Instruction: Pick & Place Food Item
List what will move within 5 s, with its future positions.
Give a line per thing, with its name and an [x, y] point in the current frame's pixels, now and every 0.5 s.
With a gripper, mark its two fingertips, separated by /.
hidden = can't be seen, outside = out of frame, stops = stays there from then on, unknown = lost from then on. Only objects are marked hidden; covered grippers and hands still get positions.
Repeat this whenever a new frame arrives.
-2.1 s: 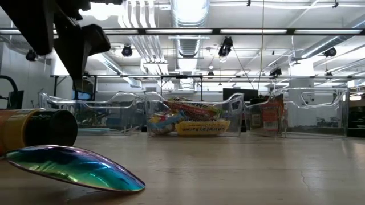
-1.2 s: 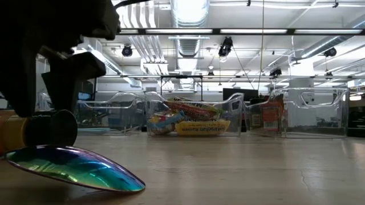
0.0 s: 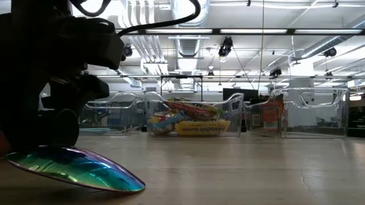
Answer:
orange spice bottle with black cap: [29, 132] [105, 42] hidden hidden hidden hidden hidden hidden hidden hidden hidden
robot's left gripper: [64, 150]/[30, 154] [143, 50]/[140, 32] outside outside outside outside outside outside outside outside outside

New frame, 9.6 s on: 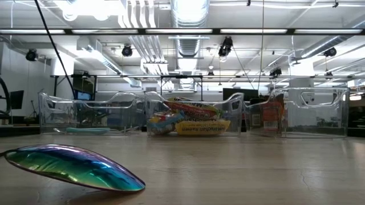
orange spice bottle with black cap: hidden hidden hidden hidden [240, 5] [275, 45] [291, 79] [292, 92] [294, 106] [294, 112] [294, 114]
robot's left gripper: outside outside outside outside outside outside [138, 2]/outside [140, 1]/outside [135, 5]/outside stops
robot's right gripper: outside outside outside outside outside [262, 31]/[270, 39] [278, 66]/[288, 69] [281, 87]/[292, 90] [280, 98]/[291, 101] [278, 100]/[288, 101] [275, 103]/[287, 104]

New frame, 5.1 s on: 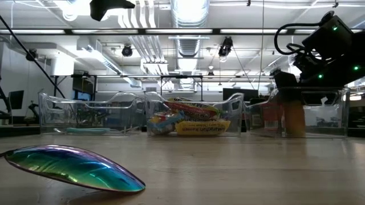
iridescent metal spoon: [70, 167] [70, 167] [70, 167] [70, 167] [70, 167] [70, 167] [70, 167] [70, 167] [71, 165] [78, 140] [76, 45]
robot's left gripper: [135, 6]/outside [134, 7]/outside [135, 6]/outside [84, 28]/outside [60, 40]/[20, 6] [46, 92]/outside [53, 114]/outside [41, 132]/outside [52, 179]/outside [16, 186]/[8, 189] [53, 56]/[49, 54]
robot's right gripper: [274, 104]/[288, 105] [267, 98]/[285, 100] [263, 83]/[281, 84] [253, 54]/[270, 60] [245, 21]/[259, 36] [250, 24]/[264, 39] stops

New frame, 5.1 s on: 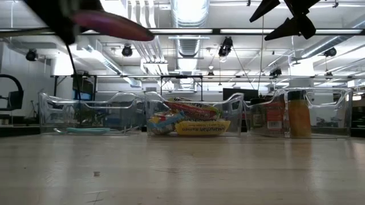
iridescent metal spoon: [75, 26] [89, 17] [98, 59] [96, 92] [98, 105] [97, 118] [96, 123] [95, 127] stops
robot's left gripper: [72, 42]/[69, 40] [112, 22]/[112, 21] [116, 62]/[116, 62] [107, 94]/[107, 94] [109, 110]/[109, 110] [111, 123]/[111, 123] [109, 128]/[109, 128] [109, 128]/[109, 128] [110, 109]/[110, 109] [133, 45]/[136, 33] [146, 17]/outside
robot's right gripper: [250, 22]/[264, 39] [250, 22]/[264, 39] [250, 22]/[264, 39] [261, 2]/[270, 26] outside/[273, 19] outside/[274, 19] outside/[273, 19] outside/[273, 19] outside/[273, 19] outside/[288, 13] outside/[310, 6]

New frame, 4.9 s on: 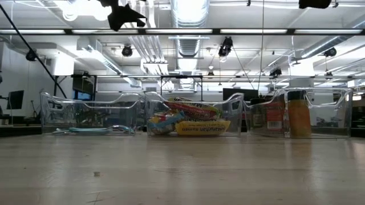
gold metal spoon: hidden hidden hidden hidden hidden hidden hidden [352, 26] [307, 11] [259, 9] [236, 15]
robot's left gripper: [146, 20]/[146, 0] [143, 7]/outside [143, 8]/outside [142, 9]/outside [139, 14]/outside [138, 16]/outside [137, 16]/outside [137, 11]/outside outside [172, 4]/outside outside
robot's right gripper: outside/[301, 7] outside outside outside outside outside outside outside [288, 3]/[286, 5] [234, 1]/[234, 2] [219, 4]/[219, 5]

